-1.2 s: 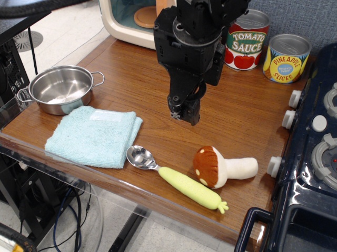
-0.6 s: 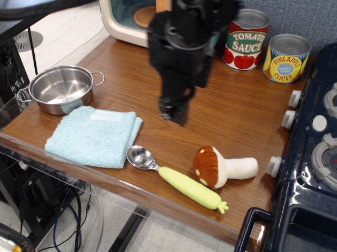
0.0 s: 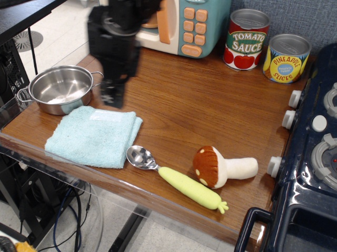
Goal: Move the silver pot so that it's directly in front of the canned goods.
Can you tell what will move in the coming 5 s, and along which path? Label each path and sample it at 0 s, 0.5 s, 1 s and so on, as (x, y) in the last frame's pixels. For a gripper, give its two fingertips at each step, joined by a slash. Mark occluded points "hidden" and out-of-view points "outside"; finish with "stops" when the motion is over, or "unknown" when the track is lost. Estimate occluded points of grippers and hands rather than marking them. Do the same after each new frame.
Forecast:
silver pot: (62, 90) (62, 90) (62, 90) (63, 88) (65, 85) (74, 77) (113, 51) (193, 54) (245, 77) (246, 86) (241, 88)
black robot gripper: (115, 107)/(127, 81) (78, 109)/(90, 84) (62, 112)/(75, 87) (58, 111)/(68, 91) (60, 106)/(66, 94) (69, 99)/(72, 94) (103, 80)/(105, 75) (176, 83)/(178, 79) (227, 102)/(230, 98) (230, 108)/(232, 103) (225, 111)/(230, 100)

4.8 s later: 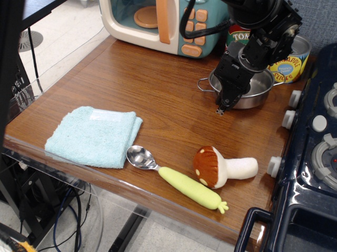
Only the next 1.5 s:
black robot gripper: (226, 108)/(228, 103) (224, 112)/(233, 94) (222, 100)/(233, 79) (221, 92)/(233, 70)

